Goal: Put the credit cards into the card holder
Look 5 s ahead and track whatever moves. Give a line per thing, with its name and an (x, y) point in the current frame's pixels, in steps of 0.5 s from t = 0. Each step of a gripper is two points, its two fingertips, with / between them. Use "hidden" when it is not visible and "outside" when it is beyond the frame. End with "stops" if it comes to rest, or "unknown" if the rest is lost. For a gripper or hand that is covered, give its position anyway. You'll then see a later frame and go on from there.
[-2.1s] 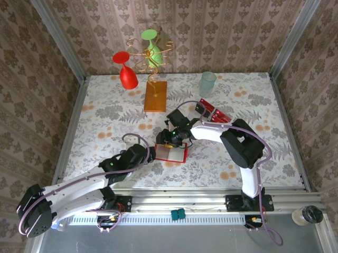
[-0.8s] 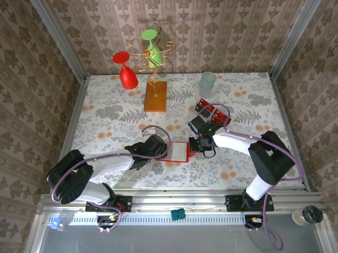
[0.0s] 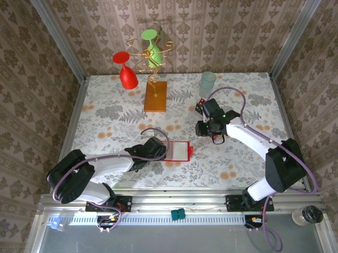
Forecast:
red credit card: (216, 131) (216, 132) (216, 132) (217, 131) (198, 135) (177, 141) (173, 144) (171, 146) (171, 146) (172, 146) (174, 145)
robot's right gripper: (199, 131)/(205, 131) (208, 129)/(213, 128) (210, 130)/(213, 129) (209, 130)/(210, 130) (199, 122)/(199, 122) (178, 140)/(179, 140) (175, 142)/(176, 142) (174, 144)/(174, 144) (174, 144)/(174, 144) (174, 144)/(174, 144) (177, 140)/(177, 140)

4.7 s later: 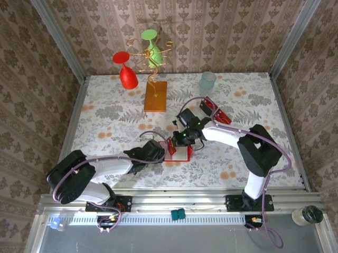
robot's right gripper: (174, 144)/(174, 144) (179, 143)/(179, 143) (180, 141)/(180, 141) (179, 142)/(179, 142) (181, 146)/(181, 146) (181, 147)/(181, 147) (180, 148)/(181, 148) stops

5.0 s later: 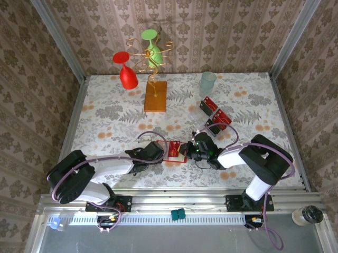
red credit card: (174, 149) (174, 145) (173, 147) (172, 148) (172, 151) (171, 151) (170, 151) (168, 151) (165, 151) (163, 151) (161, 150)
robot's left gripper: (139, 154)/(157, 152) (139, 154)/(157, 152) (139, 154)/(157, 153) (139, 154)/(157, 153) (139, 154)/(157, 153) (139, 154)/(157, 153) (139, 154)/(157, 153) (134, 152)/(152, 149) (129, 155)/(147, 153) stops
robot's right gripper: (179, 149)/(179, 149) (178, 146)/(178, 146) (177, 147)/(177, 147) (176, 148)/(177, 148) (177, 151)/(177, 152) (177, 152)/(177, 152) (173, 151)/(173, 152) (170, 146)/(173, 147) (169, 148)/(169, 148) (166, 151)/(166, 151) (166, 149)/(166, 149)

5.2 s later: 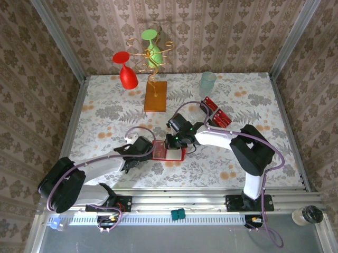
robot's left gripper: (128, 154)/(146, 150) (127, 154)/(145, 150) (129, 152)/(146, 149) (129, 152)/(146, 149) (129, 152)/(146, 149) (129, 152)/(147, 149) (134, 145)/(152, 142) (143, 144)/(160, 141) (149, 147)/(166, 145) (153, 145)/(170, 144) (157, 143)/(174, 142)
robot's right gripper: (166, 146)/(167, 146) (166, 147)/(167, 147) (164, 147)/(165, 147) (165, 144)/(165, 144) (166, 149)/(166, 149) (165, 149)/(166, 149) (174, 145)/(184, 144) (187, 148)/(190, 148) (192, 148)/(192, 148) stops

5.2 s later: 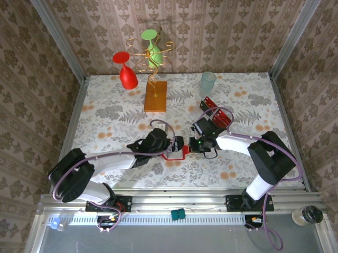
robot's left gripper: (164, 140)/(181, 139) (173, 140)/(189, 139) (174, 141)/(190, 139) (157, 133)/(172, 129) (129, 141)/(144, 133) (134, 144)/(150, 138) (149, 141)/(166, 140) (154, 144)/(171, 145) (154, 146)/(172, 148) stops
robot's right gripper: (190, 149)/(191, 149) (191, 149)/(191, 149) (191, 148)/(196, 149) (180, 139)/(185, 139) (155, 141)/(159, 140) (173, 146)/(176, 145) (182, 150)/(185, 150) (182, 150)/(185, 150) (183, 145)/(187, 145) (187, 141)/(192, 141) (189, 144)/(193, 144)

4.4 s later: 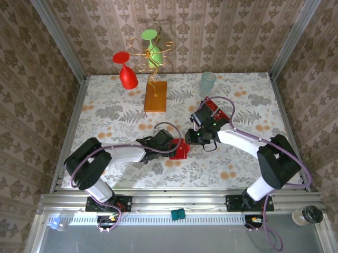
robot's right gripper: (187, 140)/(192, 140) (188, 143)/(192, 143) (189, 145)/(191, 145) (190, 145)/(191, 145) (187, 145)/(187, 145) (182, 146)/(182, 146) (181, 147)/(181, 147) (181, 147)/(181, 147) (181, 147)/(181, 147) (179, 147)/(182, 147) (177, 139)/(183, 141)

